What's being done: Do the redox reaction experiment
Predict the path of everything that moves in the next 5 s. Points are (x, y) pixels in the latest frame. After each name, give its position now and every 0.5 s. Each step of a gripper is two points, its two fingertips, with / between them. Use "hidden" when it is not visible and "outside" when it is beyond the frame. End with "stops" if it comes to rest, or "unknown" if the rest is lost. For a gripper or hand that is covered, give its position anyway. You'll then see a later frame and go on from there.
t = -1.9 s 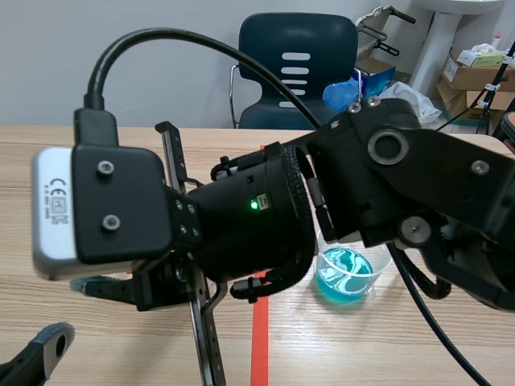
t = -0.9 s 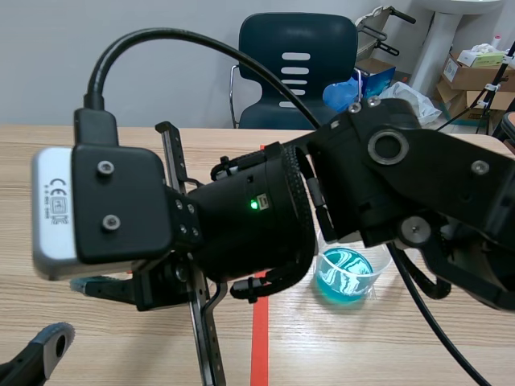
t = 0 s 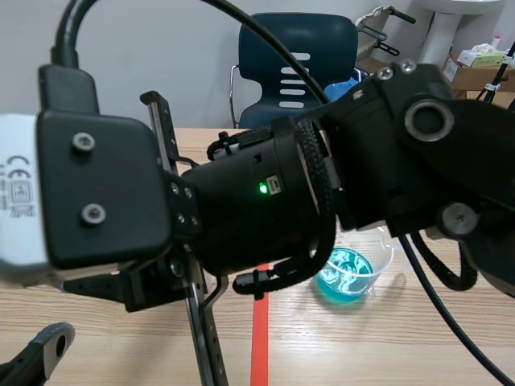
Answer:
robot's right gripper: (59, 267)/(59, 267) (108, 271)/(108, 271) (168, 235)/(168, 235) (205, 246)/(205, 243) (230, 292)/(220, 213) (243, 287)/(225, 192) (201, 308)/(177, 206) (180, 306)/(162, 210) (144, 332)/(125, 242) (151, 321)/(137, 240) (145, 286)/(140, 254)

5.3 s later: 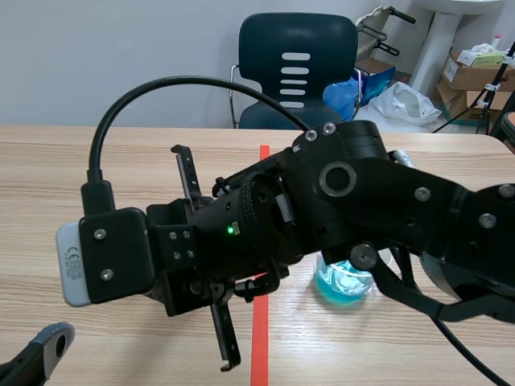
metal plate with red tape tab: hidden hidden hidden (171, 191) (168, 187) (217, 124) (239, 113) (246, 128) (226, 119) (224, 117) (212, 113)
robot's right gripper: (143, 277)/(141, 262) (139, 272)/(139, 270) (166, 209)/(166, 207) (172, 146)/(172, 145) (181, 143)/(181, 142) (237, 47)/(238, 46) (262, 14)/(262, 13) (282, 33)/(283, 32) (241, 34)/(242, 33) (239, 26)/(239, 25) (229, 17)/(229, 16)

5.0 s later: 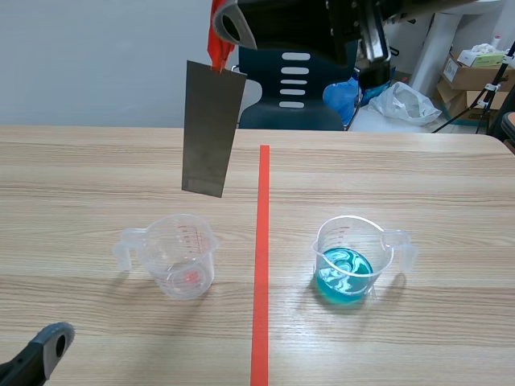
metal plate with red tape tab: (212, 113) (213, 113) (213, 112) (213, 112) (213, 112) (213, 112) (215, 112) (258, 107) (339, 96) (380, 94) (395, 100)
robot's right gripper: (229, 17)/(229, 16) (229, 15)/(229, 13) (229, 15)/(229, 13) (229, 15)/(229, 13) (229, 15)/(229, 13) (229, 15)/(229, 13) (229, 15)/(229, 13) (270, 15)/(270, 14) outside (434, 6)/(434, 5) outside

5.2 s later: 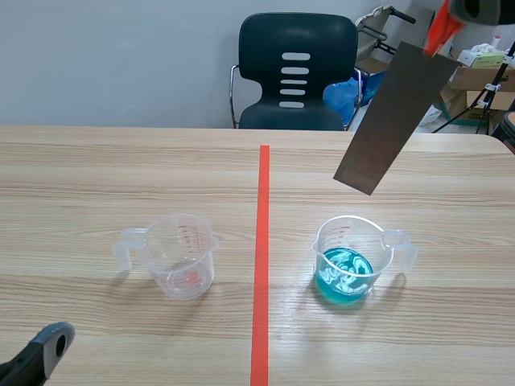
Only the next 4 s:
metal plate with red tape tab: (402, 103) (408, 112) (415, 122) (419, 127) stops
robot's right gripper: outside outside (468, 27)/(468, 26) stops

